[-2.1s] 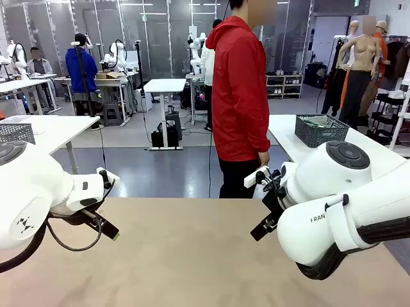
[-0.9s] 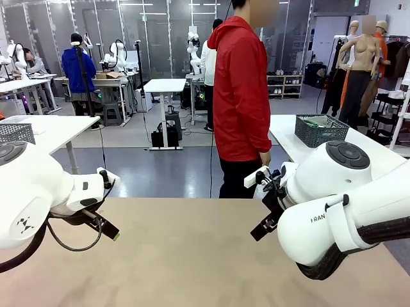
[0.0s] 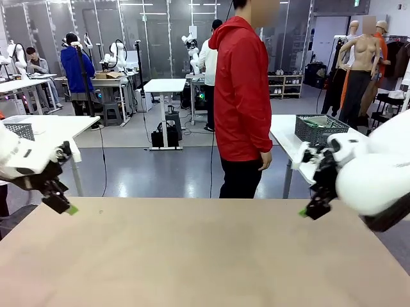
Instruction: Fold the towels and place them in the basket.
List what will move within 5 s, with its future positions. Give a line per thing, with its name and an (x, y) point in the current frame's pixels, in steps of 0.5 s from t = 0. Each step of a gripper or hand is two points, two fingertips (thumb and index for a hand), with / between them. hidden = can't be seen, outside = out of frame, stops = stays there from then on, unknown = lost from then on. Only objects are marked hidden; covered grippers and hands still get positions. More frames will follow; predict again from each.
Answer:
hand on the left: (268, 166)/(259, 170) (268, 166)/(259, 170) (267, 165)/(258, 169) (263, 162)/(254, 166) (260, 159)/(251, 163) (259, 159)/(250, 162) (259, 159)/(250, 162) (265, 158)/(256, 161) (273, 161)/(263, 165) (284, 155)/(276, 158) (300, 139)/(296, 143)
robot's left gripper: (75, 212)/(66, 192) (43, 211)/(50, 187) (44, 212)/(52, 188) (42, 211)/(51, 187) (3, 175)/(21, 151) outside outside outside outside outside outside
robot's right gripper: (311, 192)/(300, 214) (344, 186)/(343, 214) (344, 192)/(349, 222) (345, 191)/(350, 221) (386, 168)/(402, 197) outside outside outside outside outside outside

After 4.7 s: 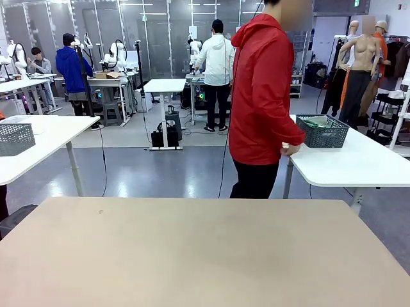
light blue towel with loop: (322, 131) (319, 128) (316, 124) (317, 98) (316, 94) (314, 108) (311, 122) stops
gray perforated basket: (322, 131) (319, 127) (316, 123) (320, 96) (325, 87) (330, 94) (334, 101) (345, 135) (369, 150) (379, 152) (381, 153)
dark green towel: (316, 125) (314, 122) (312, 118) (312, 100) (308, 97) (300, 107) (292, 116) hidden (290, 118) hidden (290, 118)
mint green towel: (322, 125) (320, 122) (317, 120) (317, 101) (314, 98) (309, 107) (303, 115) hidden (302, 117) (318, 118) (325, 120)
hand on the left: (290, 150)/(282, 152) (306, 132)/(305, 137) (323, 114)/(327, 121) (322, 86)/(331, 94) (324, 77)/(333, 83) (329, 83)/(338, 87) (335, 88)/(343, 91) (348, 121)/(356, 127) (304, 148)/(304, 155) (282, 155)/(281, 160) (291, 150)/(291, 155)
hand on the right: outside outside outside (306, 72)/(310, 75) (309, 75)/(314, 77) (316, 78)/(320, 81) (322, 82)/(326, 84) outside (360, 135)/(370, 130) (339, 127)/(344, 130) (311, 117)/(317, 120)

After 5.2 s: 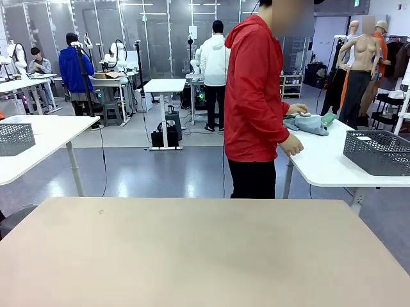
light blue towel with loop: (311, 125) (311, 125) (306, 118) (279, 132) (261, 152) (224, 165) (200, 195) (193, 241) (184, 253) stops
hand on the left: (301, 146)/(301, 151) (300, 136)/(299, 141) (299, 124)/(300, 130) (290, 102)/(291, 108) (244, 135)/(243, 140) (191, 149)/(189, 154) (162, 168)/(161, 175) (151, 199)/(152, 209) (146, 207)/(146, 218) (169, 188)/(174, 197) (201, 176)/(204, 183)
hand on the right: (300, 113)/(307, 113) (299, 118)/(304, 120) (303, 97)/(308, 96) (284, 95)/(289, 94) (278, 117)/(282, 122) (253, 138)/(254, 142) (237, 167)/(239, 172) (237, 204)/(241, 209) (232, 215)/(236, 222) (250, 191)/(257, 197) (265, 166)/(272, 170)
robot's left gripper: outside outside/(1, 110) outside/(10, 104) outside/(9, 102) outside/(10, 102) outside/(9, 102) outside/(9, 102) outside/(9, 102) outside/(10, 102) outside/(9, 102) outside/(13, 100)
robot's right gripper: outside outside outside outside (407, 76)/outside (407, 76)/outside (408, 76)/outside (408, 76)/outside (408, 76)/outside (408, 76)/outside (404, 75)/outside

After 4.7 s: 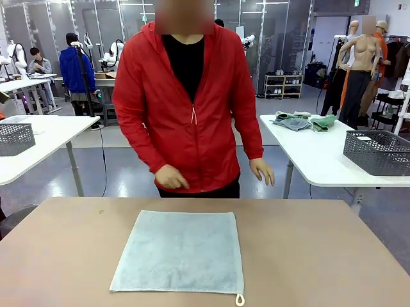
hand on the left: (181, 180)/(188, 188) (213, 173)/(215, 180) (245, 166)/(241, 171) (270, 164)/(261, 167) (271, 175)/(262, 178) (283, 168)/(274, 171) outside outside outside (306, 108)/(306, 116) (305, 132)/(303, 141)
hand on the right: (260, 180)/(268, 185) (268, 158)/(274, 160) (275, 135)/(281, 136) (281, 118)/(286, 116) outside outside outside (290, 78)/(297, 73) (292, 85)/(299, 82) (295, 93)/(302, 93) (295, 102)/(300, 102)
robot's left gripper: outside/(9, 102) (4, 104)/(26, 96) (55, 144)/(73, 127) (57, 178)/(74, 157) (59, 185)/(76, 163) (58, 185)/(76, 163) (62, 189)/(80, 167) (83, 234)/(99, 206) (86, 268)/(99, 237) (90, 279)/(102, 248) (90, 278)/(102, 247)
robot's right gripper: (408, 76)/outside (388, 70)/outside (313, 79)/(315, 98) (291, 133)/(290, 156) (288, 160)/(289, 182) (287, 161)/(288, 184) (284, 165)/(285, 188) (263, 216)/(264, 246) (249, 262)/(248, 296) (245, 274)/outside (245, 274)/outside

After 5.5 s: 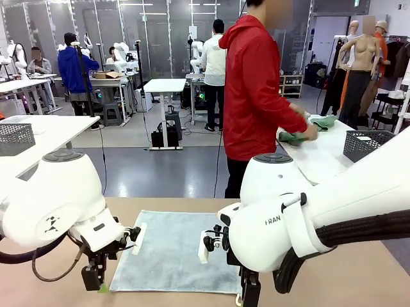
dark green towel: (294, 136) (310, 137) (322, 137) (314, 138) (306, 139) (307, 139) (307, 139) (308, 140) (309, 140) (308, 137) (307, 132)
hand on the left: (315, 130)/(315, 138) (315, 131)/(313, 139) (316, 131)/(313, 140) (320, 130)/(318, 138) (325, 129)/(322, 137) (329, 131)/(329, 138) (329, 138)/(331, 143) (323, 137)/(324, 144) (314, 135)/(313, 143) (308, 136)/(306, 143) (302, 138)/(301, 144)
hand on the right: (301, 116)/(307, 118) outside outside outside (306, 117)/(310, 116) (306, 116)/(310, 116) outside outside (294, 120)/(298, 122) (297, 118)/(302, 118) (302, 114)/(308, 113)
robot's left gripper: (102, 291)/(113, 260) (108, 299)/(119, 268) (109, 306)/(120, 275) (109, 306)/(120, 275) (110, 305)/(120, 279) (113, 301)/(121, 281) (115, 299)/(120, 284) (117, 296)/(121, 285) (120, 290)/(121, 288) (119, 290)/(119, 290) (123, 285)/(123, 285)
robot's right gripper: (243, 280)/outside (244, 285)/outside (245, 287)/outside (242, 284)/outside (240, 288)/outside (240, 289)/outside (239, 289)/(240, 306) (239, 292)/(239, 302) (238, 295)/(238, 297) stops

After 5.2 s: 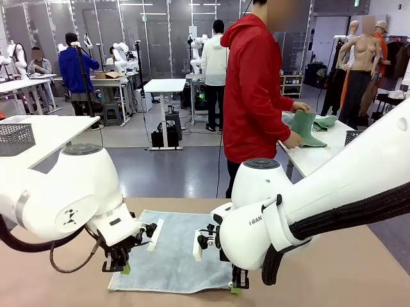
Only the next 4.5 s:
light blue towel with loop: (181, 251) (181, 251) (181, 251) (181, 251) (181, 251) (181, 251) (181, 251) (181, 251) (183, 244) (184, 237)
dark green towel: (306, 130) (308, 134) (308, 138) (307, 140) (307, 141) (307, 141) (303, 140) (310, 153) hidden hidden
hand on the left: (300, 139)/(299, 145) (294, 144)/(293, 150) (291, 146)/(290, 152) (296, 145)/(294, 151) (320, 139)/(320, 146) (328, 136)/(331, 141) (311, 139)/(309, 147) (320, 153)/(321, 160) outside outside
hand on the right: (304, 113)/(310, 111) (313, 123)/(318, 122) (311, 133)/(317, 133) (304, 140)/(310, 141) outside outside outside outside outside outside
robot's left gripper: (126, 275)/(126, 274) (123, 266)/(123, 265) (108, 281)/(110, 276) (103, 294)/(107, 284) (105, 293)/(109, 284) (107, 292)/(109, 288) (108, 289)/(109, 288) (109, 289)/(110, 288) (124, 254)/(124, 253) (125, 232)/(126, 231)
robot's right gripper: (235, 292)/(235, 295) (232, 284)/(232, 287) (233, 285)/(233, 287) (233, 285)/(233, 287) (233, 285)/(233, 287) (233, 285)/(233, 287) (233, 285)/(233, 287) (233, 284)/(233, 287) (231, 258)/(231, 261) (238, 237)/(238, 240)

